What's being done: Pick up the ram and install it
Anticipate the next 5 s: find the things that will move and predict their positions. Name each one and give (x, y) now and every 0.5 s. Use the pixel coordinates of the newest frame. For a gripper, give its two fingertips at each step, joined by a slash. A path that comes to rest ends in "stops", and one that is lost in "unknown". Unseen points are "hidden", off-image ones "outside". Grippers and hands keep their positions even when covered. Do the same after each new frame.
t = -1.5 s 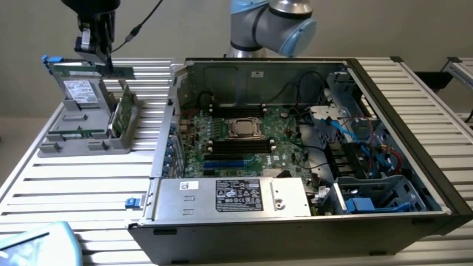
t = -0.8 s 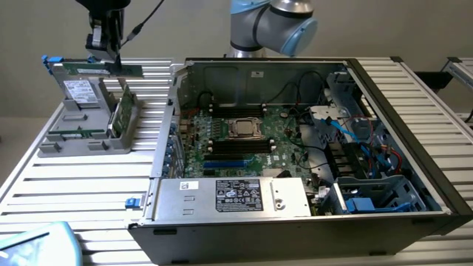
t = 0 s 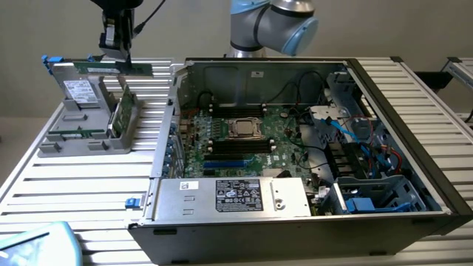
green RAM stick: (113, 69) (122, 68) (130, 67) (139, 66) (148, 65) (157, 64) (170, 62) (182, 61) (192, 60) (200, 59) (213, 60)
gripper: (126, 67)/(126, 68) (133, 66)/(132, 67) (141, 66)/(141, 67) (151, 65)/(151, 66) (161, 63)/(161, 64) (171, 62)/(171, 63) (182, 61)/(182, 61) (193, 59)/(193, 60) (203, 58)/(203, 59) (215, 58)/(215, 59) (227, 58)/(227, 59)

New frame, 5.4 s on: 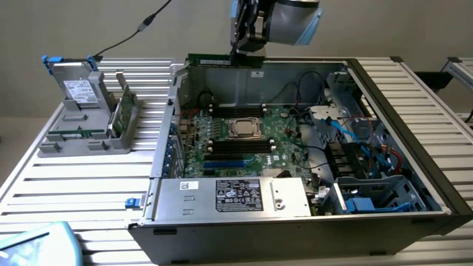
green RAM stick: (225, 61) (237, 62) (248, 65) (253, 66) (254, 67) (254, 68) (254, 68) (254, 69) (254, 70) (253, 73) (252, 76)
gripper: (237, 59)/(237, 60) (249, 61)/(249, 62) (259, 63)/(259, 64) (266, 65)/(266, 66) (266, 66)/(266, 67) (266, 66)/(266, 67) (266, 67)/(266, 68) (266, 67)/(266, 68) (266, 68)/(266, 69) (264, 70)/(265, 71) (263, 75)/(264, 76)

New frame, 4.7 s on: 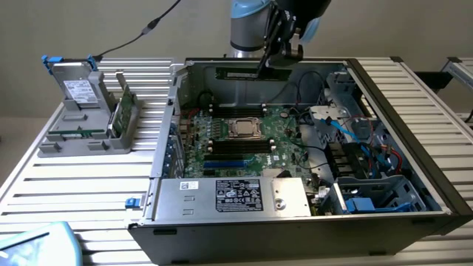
green RAM stick: (253, 74) (252, 77) (251, 81) (251, 84) (250, 87) (249, 91) (248, 94) (248, 97) (248, 100) (247, 103) (247, 106)
gripper: (264, 72)/(264, 73) (263, 76)/(263, 77) (262, 80)/(262, 81) (261, 83)/(262, 84) (261, 85)/(261, 86) (260, 88)/(260, 89) (259, 92)/(260, 93) (259, 95)/(259, 96) (259, 98)/(259, 99) (258, 101)/(258, 102) (257, 105)/(258, 106)

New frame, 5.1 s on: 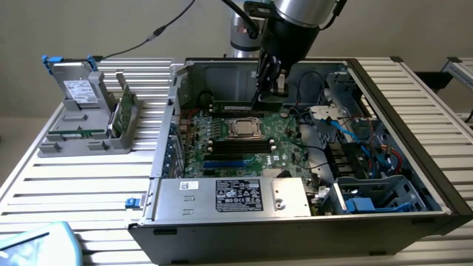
green RAM stick: (247, 107) (246, 110) (246, 112) (246, 114) (246, 116) (245, 119) (245, 122) (245, 124) (243, 128) (243, 132) (242, 135)
gripper: (257, 105)/(257, 106) (256, 108)/(256, 109) (257, 110)/(257, 111) (257, 112)/(257, 113) (255, 115)/(255, 116) (254, 118)/(255, 119) (254, 121)/(254, 122) (253, 124)/(253, 125) (252, 127)/(252, 128) (251, 130)/(251, 131) (251, 133)/(251, 134)

